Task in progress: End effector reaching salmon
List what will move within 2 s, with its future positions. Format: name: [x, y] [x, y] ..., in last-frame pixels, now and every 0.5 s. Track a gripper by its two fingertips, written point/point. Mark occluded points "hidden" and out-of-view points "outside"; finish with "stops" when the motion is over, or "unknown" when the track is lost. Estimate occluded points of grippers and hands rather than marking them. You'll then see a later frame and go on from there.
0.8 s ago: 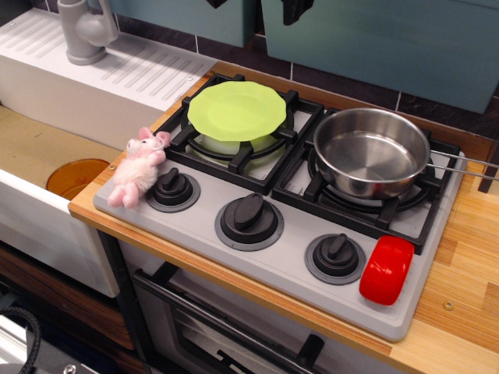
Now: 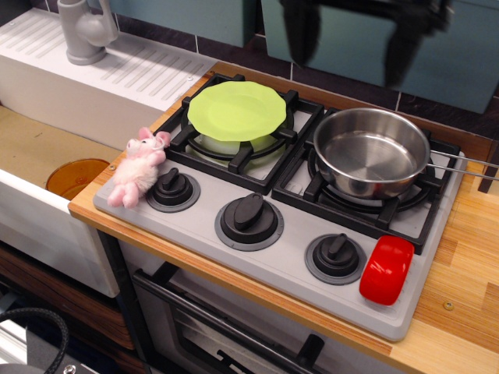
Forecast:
black robot gripper: [301, 65]/[392, 87] [318, 153]/[409, 173] [344, 229]/[435, 252] [359, 245]/[445, 270] [367, 259]/[447, 284]

